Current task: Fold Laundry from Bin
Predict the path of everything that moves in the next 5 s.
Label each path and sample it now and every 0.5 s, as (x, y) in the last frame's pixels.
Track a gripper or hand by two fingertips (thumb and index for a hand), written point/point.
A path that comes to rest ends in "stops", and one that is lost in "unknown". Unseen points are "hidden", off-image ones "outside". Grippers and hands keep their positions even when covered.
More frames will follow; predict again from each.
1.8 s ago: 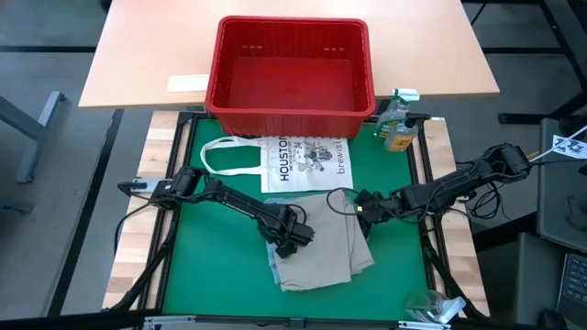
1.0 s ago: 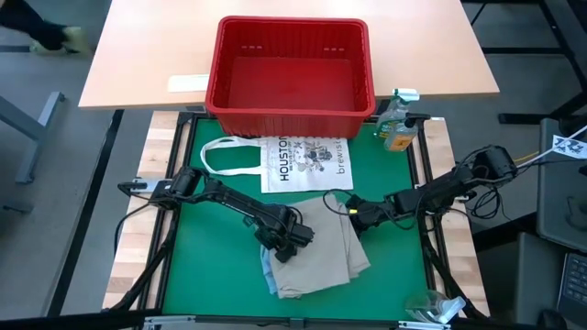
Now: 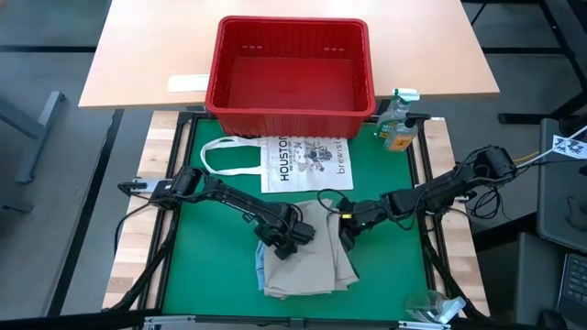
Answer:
robot's left gripper: (265, 236)/(265, 236) (264, 237)/(264, 237) (251, 231)/(253, 233) (253, 229)/(255, 232) (255, 230)/(257, 233) stops
robot's right gripper: (326, 236)/(326, 235) (331, 237)/(332, 235) (332, 238)/(332, 235) (339, 239)/(341, 231) (353, 235)/(356, 227) (369, 219)/(373, 210) (360, 228)/(366, 219) (345, 241)/(349, 232) (336, 250)/(340, 241) (332, 246)/(338, 239) (325, 248)/(330, 241)

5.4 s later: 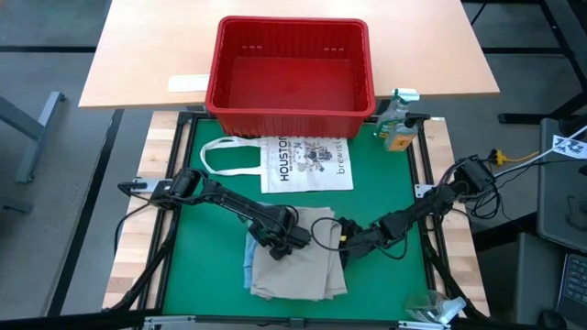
robot's left gripper: (258, 234)/(260, 236) (263, 237)/(263, 237) (266, 237)/(266, 237) (257, 236)/(258, 237) (257, 230)/(260, 233) (238, 237)/(241, 240) (230, 262)/(233, 264) (233, 259)/(236, 261) (233, 258)/(241, 262) (232, 260)/(239, 263) (241, 257)/(247, 259)
robot's right gripper: (324, 246)/(325, 243) (316, 245)/(316, 244) (311, 243)/(311, 242) (315, 239)/(315, 238) stops

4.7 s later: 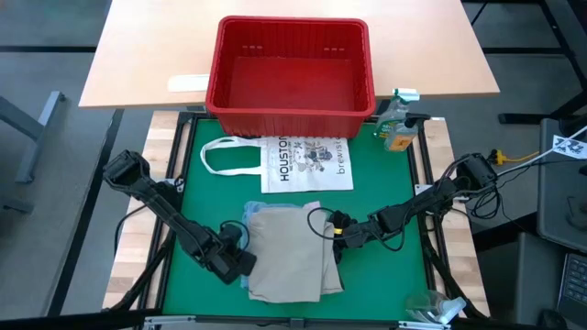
folded beige garment: (293, 254) (293, 255) (295, 256) (296, 257) (295, 251) (293, 241) (294, 223) (297, 194) (297, 167) (299, 136) (300, 107)
folded light blue garment: (287, 246) (288, 247) (290, 248) (290, 250) (287, 245) (282, 234) (281, 216) (282, 187) (286, 157) (288, 125) (288, 96)
robot's left gripper: (237, 256)/(243, 259) (244, 258)/(250, 260) (256, 259)/(256, 260) (261, 261)/(261, 261) (271, 262)/(271, 262) (279, 253)/(279, 253) (280, 235)/(280, 235) (284, 205)/(284, 205) (290, 179)/(290, 179) (289, 147)/(289, 147) (288, 120)/(288, 120)
robot's right gripper: (318, 241)/(318, 241) (318, 241)/(319, 241) (318, 242)/(318, 242) (314, 243)/(314, 243) (307, 244)/(307, 243) (297, 228)/(297, 228) (296, 211)/(297, 211) (298, 186)/(299, 186) (297, 158)/(297, 158) (299, 126)/(299, 126) (306, 101)/(306, 101)

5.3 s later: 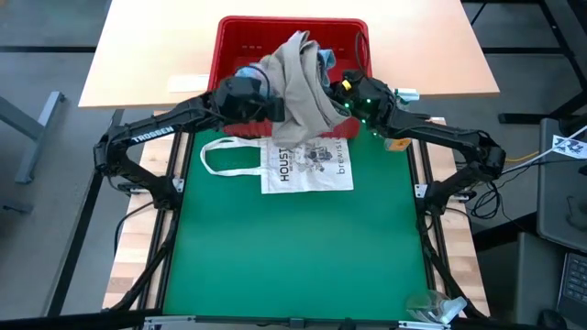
folded beige garment: (300, 91) (298, 64) (291, 60) (292, 70) (290, 74) (288, 79) (289, 82) (294, 83) stops
folded light blue garment: (289, 80) (292, 54) (287, 52) (291, 67) (293, 73) (295, 79) (299, 82) stops
hand on the left: outside outside (249, 291)/(230, 280) (250, 272)/(232, 262) (247, 271)/(226, 261) (245, 269)/(220, 260) (244, 269)/(219, 259) (254, 276)/(233, 259) stops
hand on the right: outside outside (305, 289)/(320, 276) (310, 272)/(327, 261) (316, 269)/(336, 258) (322, 266)/(345, 255) (345, 268)/(371, 248) (330, 282)/(348, 258) (324, 267)/(338, 247) (321, 259)/(336, 239) (309, 256)/(325, 236)
robot's left gripper: (285, 104)/(285, 104) (281, 74)/(281, 74) (269, 61)/(269, 61) (266, 71)/(266, 71) (257, 68)/(259, 68) (254, 68)/(261, 68) (255, 69)/(261, 69) (272, 66)/(277, 67) stops
robot's right gripper: (307, 88)/(307, 88) (308, 63)/(308, 63) (302, 55)/(302, 55) (311, 67)/(311, 67) (315, 70)/(315, 70) (318, 66)/(325, 66) (332, 57)/(340, 53) (315, 52)/(322, 47) (306, 72)/(311, 67) (307, 79)/(313, 74) (303, 52)/(310, 48)

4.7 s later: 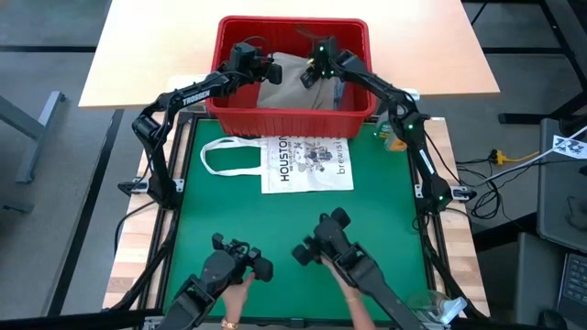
hand on the left: (254, 273)/(233, 258) (254, 273)/(233, 258) (254, 274)/(233, 259) (253, 279)/(232, 263) (249, 294)/(229, 278) (244, 308)/(226, 292) (241, 317)/(224, 301) outside outside outside outside
hand on the right: (321, 257)/(337, 237) (302, 256)/(317, 236) (291, 259)/(307, 241) (296, 260)/(312, 239) (311, 265)/(328, 244) (326, 271)/(344, 248) (336, 274)/(354, 251) outside outside outside outside
robot's left gripper: (271, 64)/(277, 65) (271, 64)/(277, 65) (272, 64)/(277, 66) (271, 68)/(276, 69) (274, 75)/(279, 76) (284, 82)/(288, 83) (267, 72)/(271, 75) (224, 98)/(225, 99) (206, 149)/(206, 150) (215, 165)/(214, 166) (219, 171)/(219, 172)
robot's right gripper: (308, 73)/(314, 69) (295, 52)/(301, 48) (282, 71)/(288, 67) (285, 61)/(290, 56) (300, 70)/(306, 66) (311, 82)/(317, 78) (325, 51)/(332, 45) (359, 44)/(361, 43) (396, 105)/(396, 104) (399, 144)/(399, 143) (392, 177)/(392, 176)

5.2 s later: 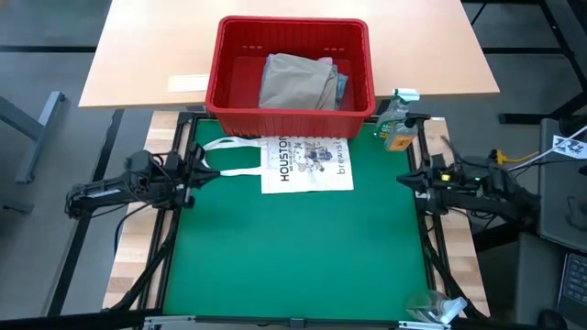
robot's left gripper: (221, 173)/(221, 174) (226, 182)/(225, 183) (226, 181)/(226, 182) (226, 181)/(226, 182) (226, 176)/(226, 177) (226, 176)/(226, 177) (234, 182)/(234, 183) (234, 182)/(234, 183) (229, 178)/(229, 179) stops
robot's right gripper: (394, 178)/(394, 177) (387, 178)/(387, 178) (370, 186)/(370, 185) stops

